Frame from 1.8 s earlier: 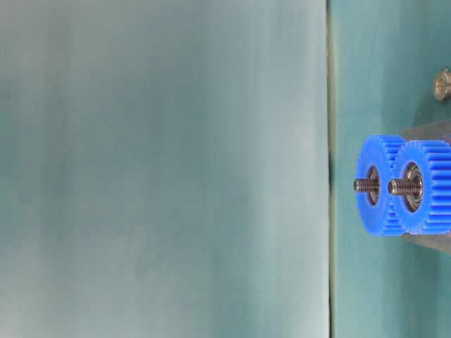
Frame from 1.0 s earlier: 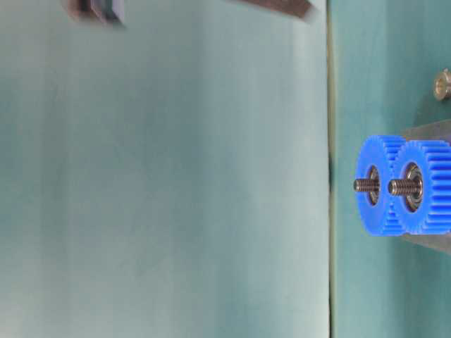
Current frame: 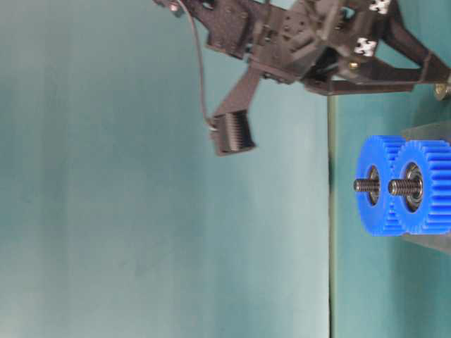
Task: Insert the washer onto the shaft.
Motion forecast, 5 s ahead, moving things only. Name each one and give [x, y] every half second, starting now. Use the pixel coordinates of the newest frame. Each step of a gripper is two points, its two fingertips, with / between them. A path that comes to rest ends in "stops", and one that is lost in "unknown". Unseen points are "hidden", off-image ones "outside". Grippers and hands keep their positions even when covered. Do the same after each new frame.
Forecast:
metal washer: [443, 84] [443, 84] [406, 116] [365, 150] [335, 179] [353, 182] [362, 184] [364, 184] [371, 185] stops
robot's right gripper: [442, 84]/[401, 92] outside/[417, 102] [445, 91]/[430, 93] [355, 123]/[345, 124] [334, 196]/[325, 193] [354, 197]/[344, 195] [359, 190]/[348, 189] [361, 190]/[350, 189] [341, 183]/[318, 174] [375, 95]/[348, 98] outside/[449, 83]

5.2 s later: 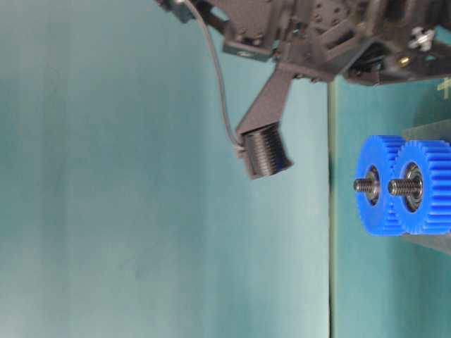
metal washer: hidden hidden hidden [379, 137] [382, 153] [385, 178] [390, 187] [396, 188] [402, 189] [408, 188] [413, 187]
robot's right gripper: outside outside outside [422, 88]/[406, 91] [374, 181]/[359, 178] [386, 193]/[370, 190] [392, 195]/[375, 192] [400, 195]/[383, 192] [405, 194]/[388, 191] [407, 195]/[389, 192] [407, 208]/[372, 201]

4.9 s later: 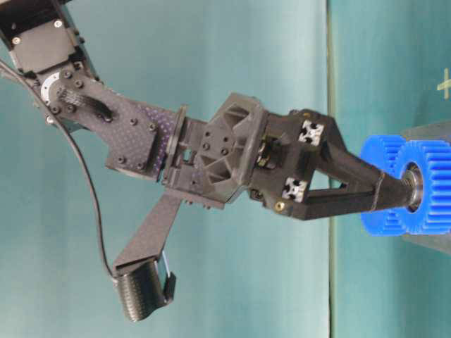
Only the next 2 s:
robot's right gripper: [408, 208]/[373, 200] [390, 202]/[358, 196] [354, 167]/[328, 165] [325, 140]/[305, 143] [314, 107]/[296, 115]

